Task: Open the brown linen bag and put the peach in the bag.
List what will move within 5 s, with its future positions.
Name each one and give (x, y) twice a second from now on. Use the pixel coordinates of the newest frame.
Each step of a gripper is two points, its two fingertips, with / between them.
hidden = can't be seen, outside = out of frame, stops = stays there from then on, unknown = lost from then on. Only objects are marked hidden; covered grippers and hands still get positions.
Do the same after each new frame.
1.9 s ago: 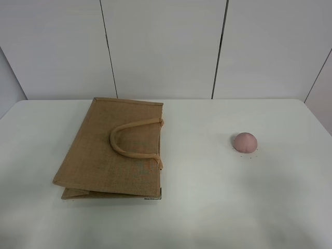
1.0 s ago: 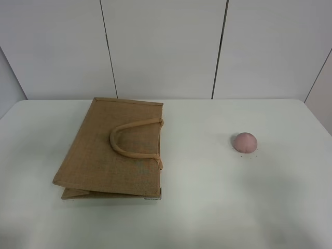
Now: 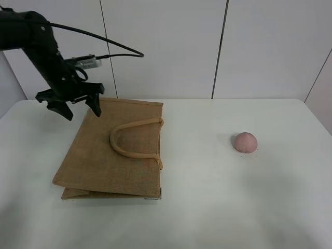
brown linen bag: (116, 150) (116, 150) (116, 150) (116, 152) (116, 152) (116, 145) (116, 138) (116, 134) stops
pink peach: (245, 143) (245, 143) (245, 143) (245, 143) (245, 143) (245, 143) (245, 143) (245, 143) (245, 143) (245, 143) (241, 126)
left gripper: (70, 120)/(99, 116) (90, 132)/(117, 131) (103, 143)/(127, 143) (106, 148)/(125, 149) (111, 138)/(117, 139) (104, 88)/(110, 90) (96, 47)/(103, 49) (92, 40)/(99, 42) stops
right gripper: outside outside outside outside outside outside outside (305, 145)/(331, 148) (276, 137)/(309, 137) (238, 138)/(269, 135) (236, 125)/(257, 121)

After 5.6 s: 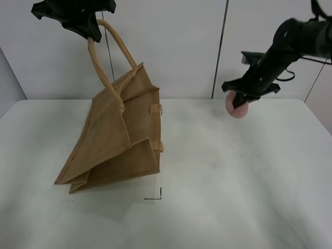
pink peach: (237, 104) (175, 82) (132, 113) (127, 118) (121, 124) (115, 129) stops
left gripper: (92, 40)/(99, 42) (87, 32)/(94, 35) stops
right gripper: (234, 108)/(244, 103) (172, 86)/(181, 79) (129, 115)/(136, 109) (146, 117)/(160, 110) (163, 118)/(185, 111) (180, 119)/(209, 112) (221, 117)/(251, 114) outside outside outside outside

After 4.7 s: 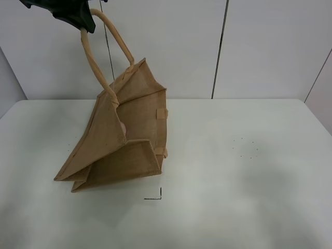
brown linen bag: (119, 132) (122, 137) (125, 143) stops
left gripper: (85, 31)/(93, 33) (97, 47)/(104, 49) (120, 90)/(130, 91) (121, 121)/(136, 122) (98, 109)/(117, 112) (72, 97)/(93, 98) (63, 96)/(86, 95) outside outside outside outside

